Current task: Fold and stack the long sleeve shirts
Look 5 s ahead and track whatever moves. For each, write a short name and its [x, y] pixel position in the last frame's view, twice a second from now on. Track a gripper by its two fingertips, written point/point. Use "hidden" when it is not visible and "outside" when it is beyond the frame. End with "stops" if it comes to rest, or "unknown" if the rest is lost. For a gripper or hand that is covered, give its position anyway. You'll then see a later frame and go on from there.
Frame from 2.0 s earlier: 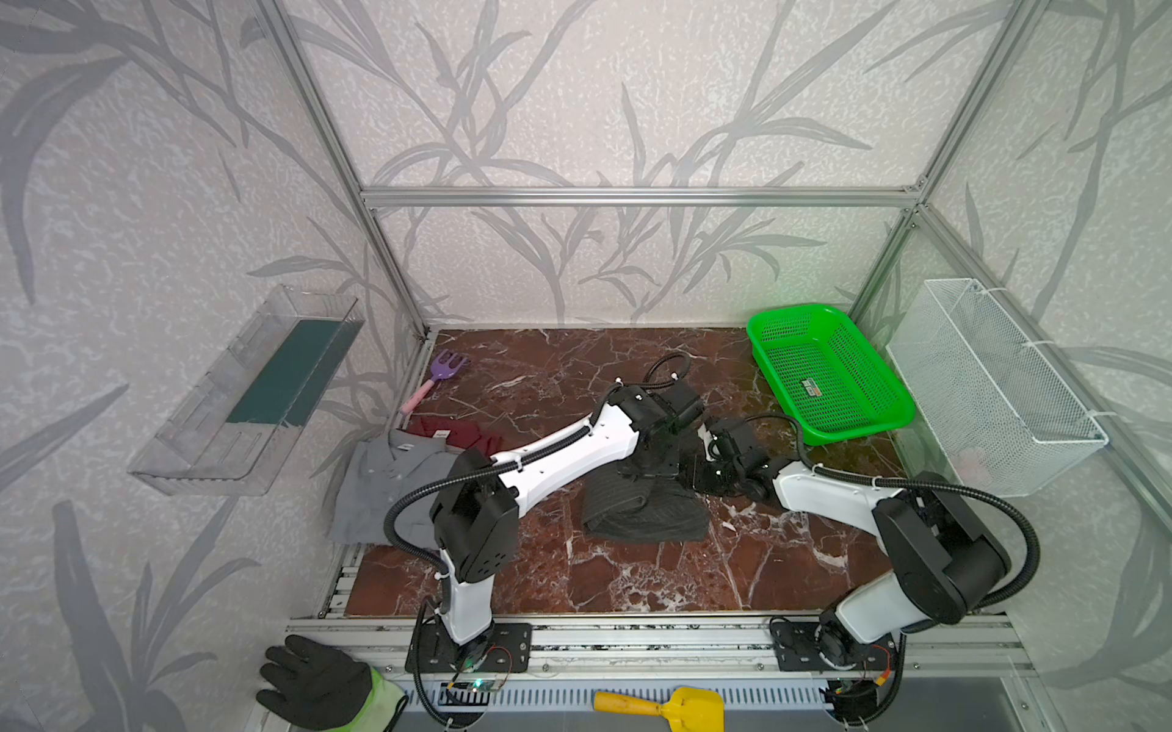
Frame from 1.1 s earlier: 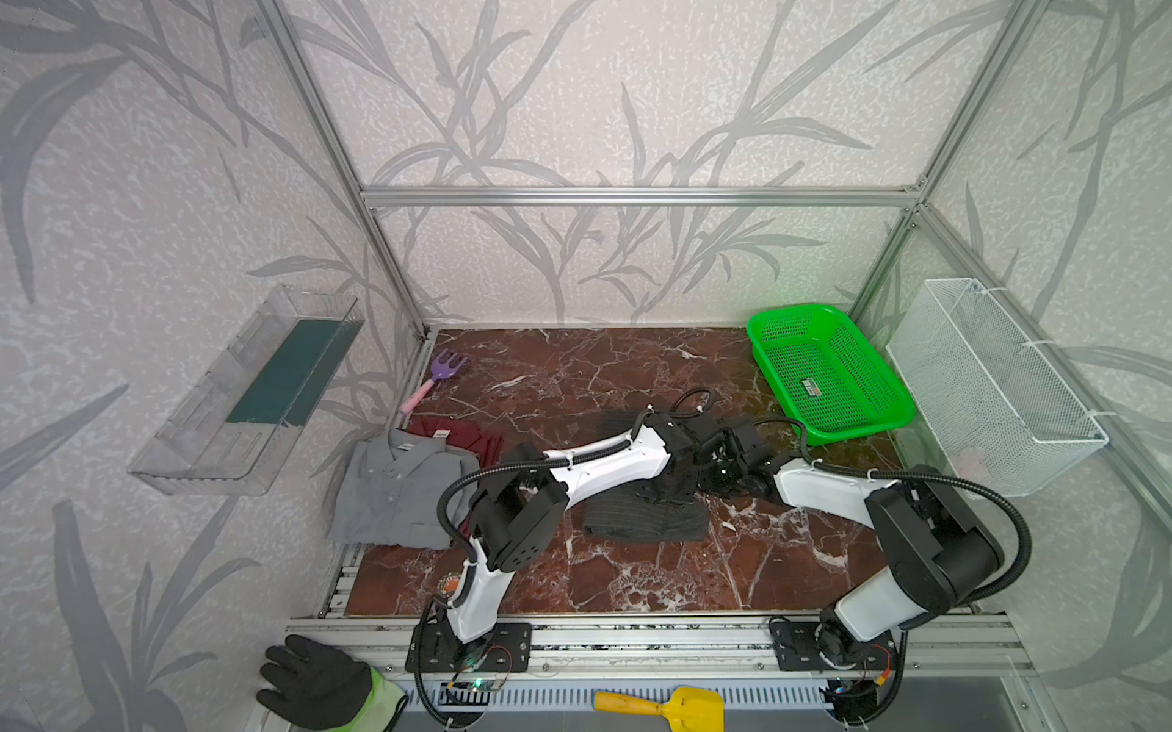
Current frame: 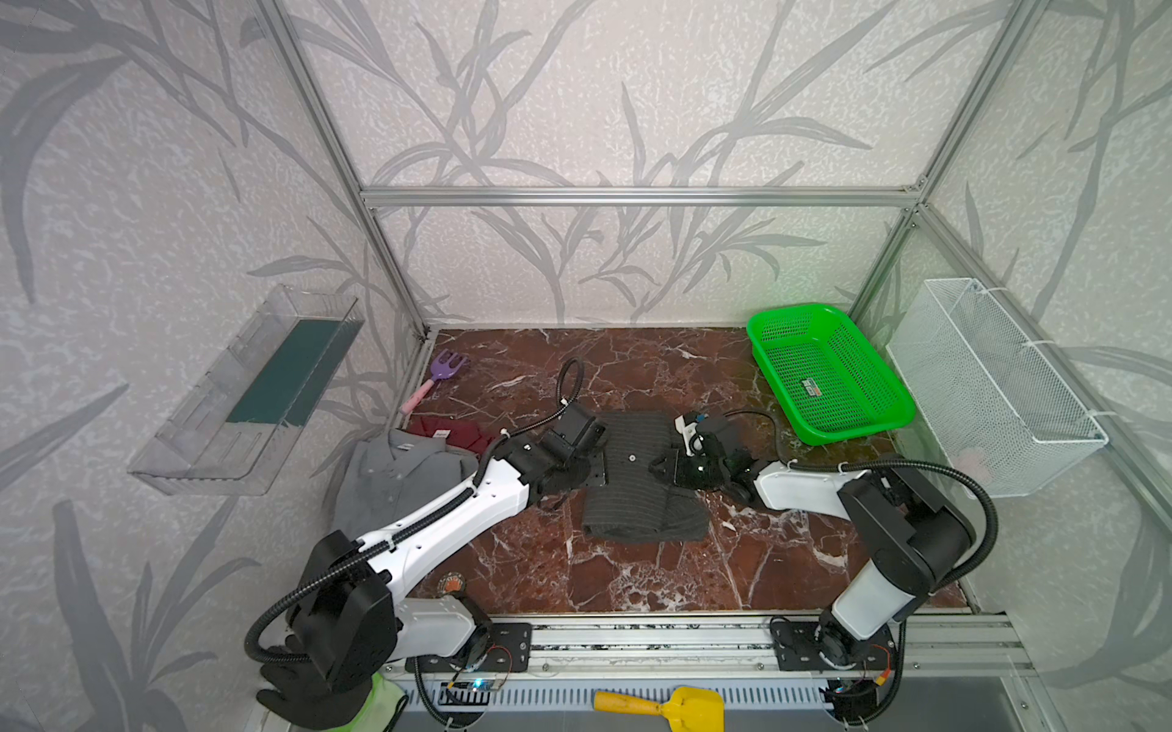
dark grey striped shirt: [645, 481] [664, 474] [684, 484] [691, 488] [693, 486] [689, 486] [674, 487] [658, 487] [651, 489] stops
left gripper: [606, 468]/[601, 481] [619, 469]/[614, 483] [663, 471]/[653, 482] [689, 479]/[677, 486] [696, 492]/[682, 498] [692, 495]/[677, 501] [672, 491]/[656, 496] [658, 493]/[640, 496] [651, 495]/[632, 498] [642, 498]/[624, 502] [640, 494]/[623, 499]
right gripper: [652, 465]/[657, 476] [675, 452]/[680, 465] [709, 474]/[713, 489] [737, 475]/[739, 491] [732, 479]/[733, 496] [725, 484]/[727, 499] [710, 484]/[713, 500] [682, 481]/[685, 496] [670, 480]/[674, 495] [656, 484]/[660, 498] [653, 487]/[657, 502]

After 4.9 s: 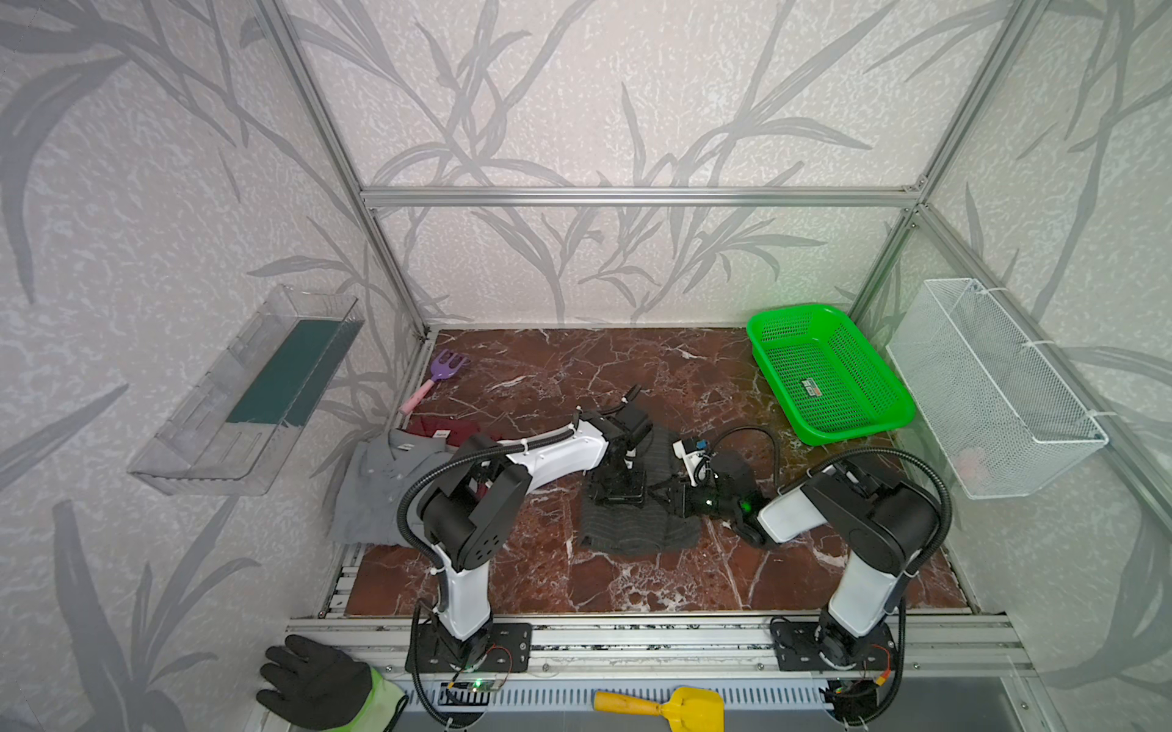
dark grey striped shirt: [639, 490] [659, 481] [734, 454] [740, 465] [699, 500] [663, 532] [656, 536] [654, 536] [652, 540] [646, 542] [640, 552]
left gripper: [641, 500]/[623, 503] [632, 454]/[626, 472] [597, 430]/[593, 452] [562, 450]/[559, 470] [554, 453]/[551, 475] [547, 457]/[545, 480] [544, 467]/[542, 489] stops
right gripper: [650, 489]/[654, 503] [672, 479]/[681, 494] [729, 454]/[736, 474] [654, 439]/[663, 456] [605, 488]/[613, 505] [566, 529]/[573, 547] [621, 518]/[632, 533] [652, 509]/[665, 523] [635, 525]/[648, 538] [626, 525]/[639, 538] [593, 572]/[607, 584]

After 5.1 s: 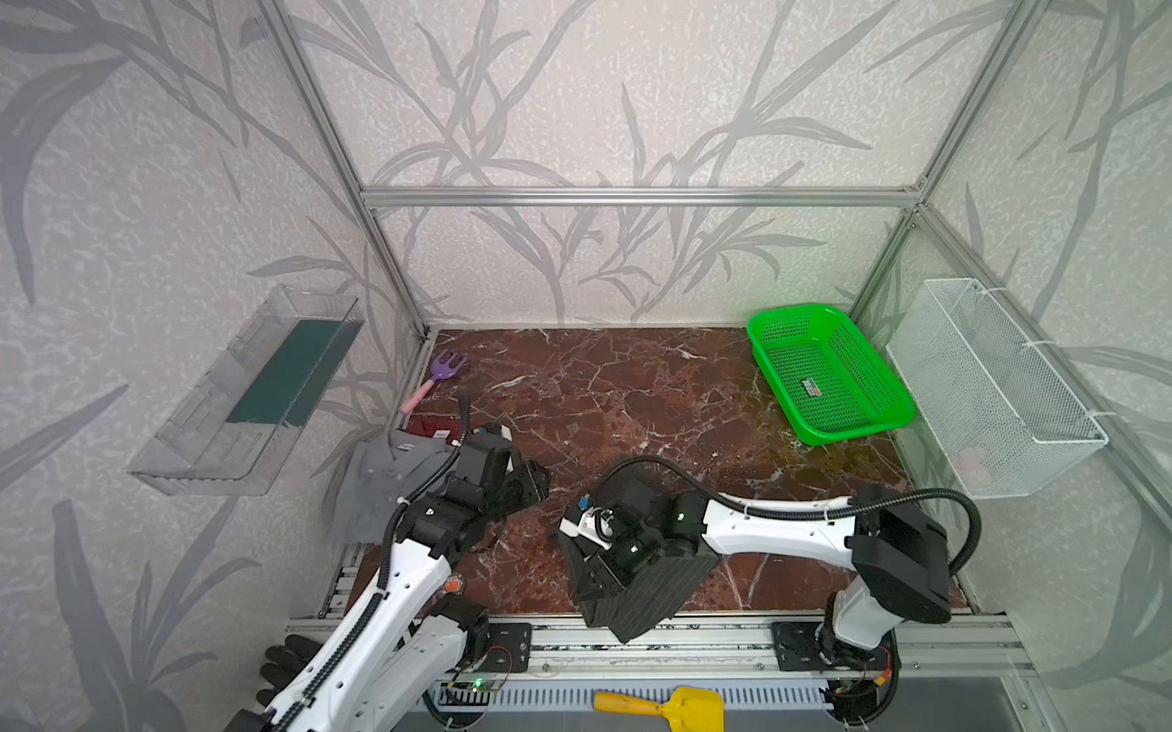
dark grey striped shirt: [639, 554] [628, 551] [628, 554] [630, 534] [617, 516] [619, 516] [620, 516] [623, 517] [634, 518] stops
left gripper: [548, 470]/[546, 492] [559, 490]/[553, 507] [599, 501]/[592, 518] [659, 457]/[650, 472] [663, 410]/[661, 430] [622, 491]/[616, 507] [616, 541]/[608, 557] [608, 528]/[600, 547] [584, 500]/[580, 518] [584, 539]/[577, 552] [584, 538]/[577, 551]
right gripper: [586, 582]/[601, 593] [659, 479]/[668, 496] [690, 531]/[696, 544] [676, 571]/[683, 586] [650, 562]/[661, 578] [671, 484]/[680, 501] [669, 484]/[678, 498] [681, 503]/[690, 519] [690, 507]/[700, 525] stops

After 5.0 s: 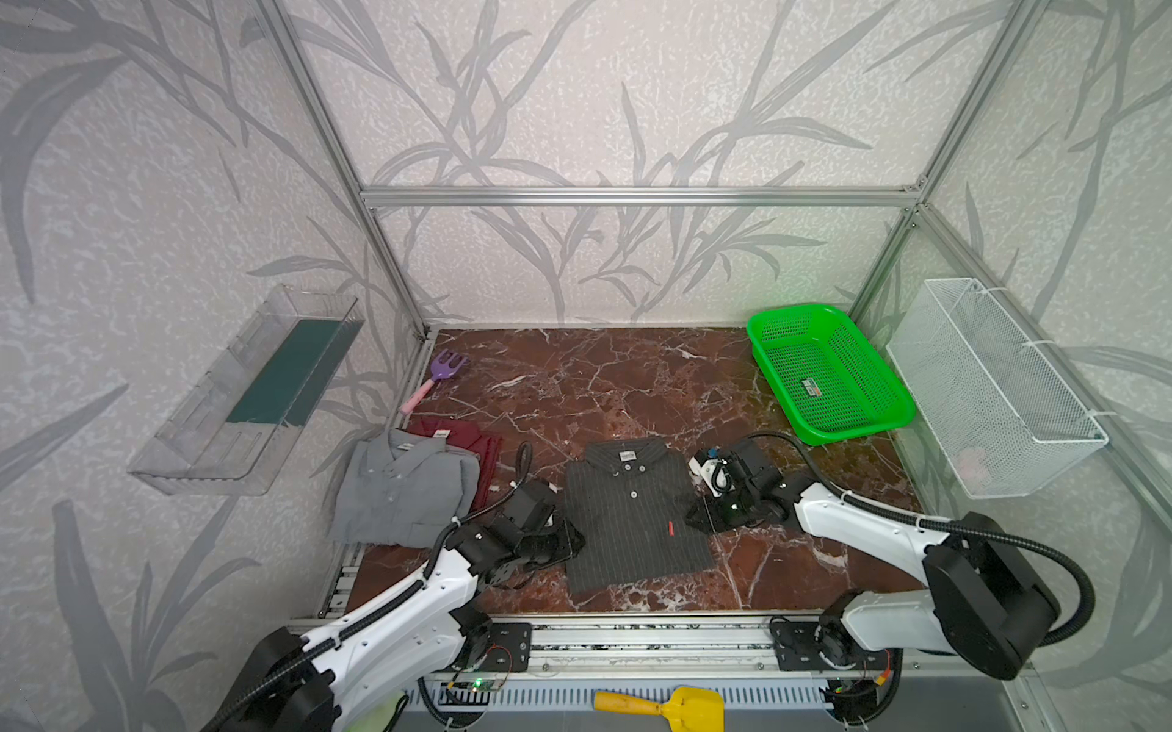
dark grey striped shirt: [634, 518] [634, 518] [635, 529] [637, 544] [637, 544] [637, 544] [634, 540] [603, 516] [537, 470] [474, 473] [433, 483]
left gripper: [584, 538]/[577, 551] [577, 535]/[572, 547] [573, 552]/[568, 567] [573, 579]/[568, 595] [582, 571]/[577, 592] [587, 562]/[584, 582] [590, 550]/[586, 568] [564, 514]/[560, 530] [500, 462]/[495, 477] [452, 453]/[446, 468] [421, 456]/[415, 471]
right gripper: [687, 514]/[694, 529] [690, 514]/[697, 529] [698, 532]/[706, 547] [704, 556]/[713, 571] [696, 553]/[705, 568] [678, 541]/[687, 556] [668, 538]/[677, 552] [638, 519]/[647, 532] [566, 471]/[575, 485] [491, 471]/[500, 486] [444, 482]/[453, 496]

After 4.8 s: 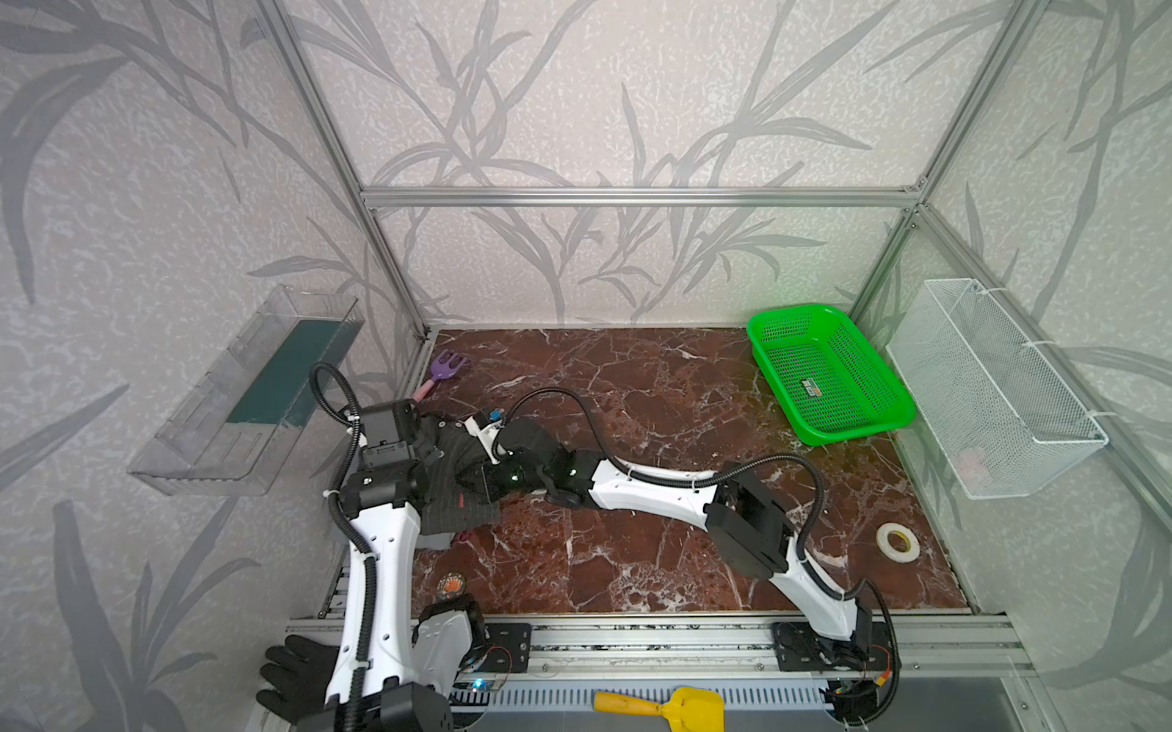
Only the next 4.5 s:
dark grey striped shirt: [445, 479] [414, 489] [401, 492] [395, 492] [388, 492] stops
left gripper: [432, 454]/[427, 468] [403, 459]/[397, 474] [375, 463]/[370, 478] [403, 457]/[397, 472] [430, 450]/[425, 467] [471, 421]/[476, 442] [497, 424]/[503, 448] [507, 430]/[511, 454] stops
right gripper: [456, 476]/[465, 490] [425, 490]/[434, 505] [419, 494]/[428, 509] [424, 500]/[433, 514] [428, 505]/[438, 520] [495, 455]/[507, 474] [667, 406]/[676, 431] [746, 434]/[750, 455] [763, 429]/[766, 451] [753, 434]/[756, 454]

